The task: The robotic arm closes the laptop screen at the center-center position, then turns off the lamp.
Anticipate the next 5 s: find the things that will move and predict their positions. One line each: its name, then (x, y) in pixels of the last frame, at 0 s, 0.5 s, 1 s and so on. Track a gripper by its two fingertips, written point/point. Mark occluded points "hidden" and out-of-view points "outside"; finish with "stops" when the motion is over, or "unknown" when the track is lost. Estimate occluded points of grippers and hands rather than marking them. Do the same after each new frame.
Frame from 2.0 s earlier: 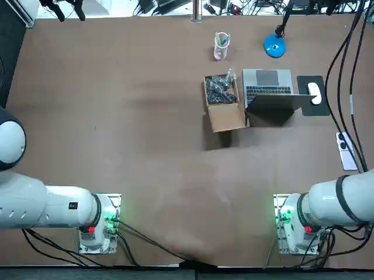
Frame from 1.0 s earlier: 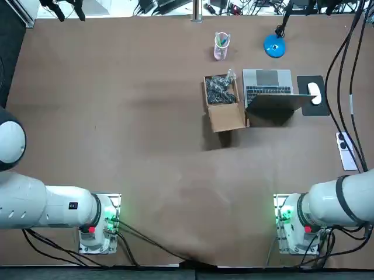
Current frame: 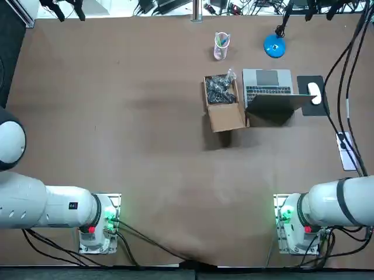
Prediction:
right gripper: (307, 21)/(329, 20) (305, 49)/(327, 47) (302, 70)/(320, 69) (298, 89)/(314, 89) (294, 104)/(302, 105) (290, 110)/(294, 111) (287, 109)/(290, 110) (285, 106)/(289, 107) (282, 99)/(285, 100) (280, 86)/(283, 86) (276, 74)/(280, 75)

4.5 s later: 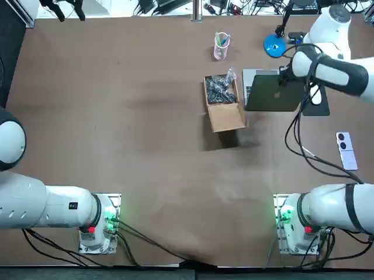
right gripper: (280, 86)/(283, 86) (276, 74)/(280, 75) (271, 70)/(275, 71) (267, 70)/(271, 70) (267, 67)/(271, 67) (269, 61)/(273, 61) (274, 55)/(278, 55) (275, 52)/(279, 53) (274, 50)/(278, 51) (273, 48)/(277, 49) (271, 49)/(275, 50)

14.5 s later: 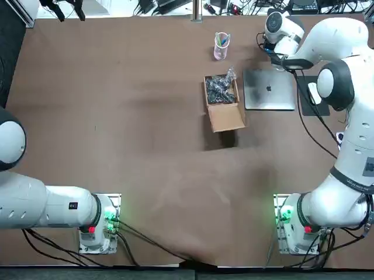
right gripper: (275, 51)/(278, 52) (275, 49)/(279, 49) (276, 46)/(279, 47) (275, 44)/(279, 44) (270, 42)/(277, 43) (267, 41)/(278, 41) (265, 38)/(280, 40) (270, 35)/(287, 36) (287, 30)/(309, 30) (308, 22)/(331, 23) (321, 17)/(343, 19)

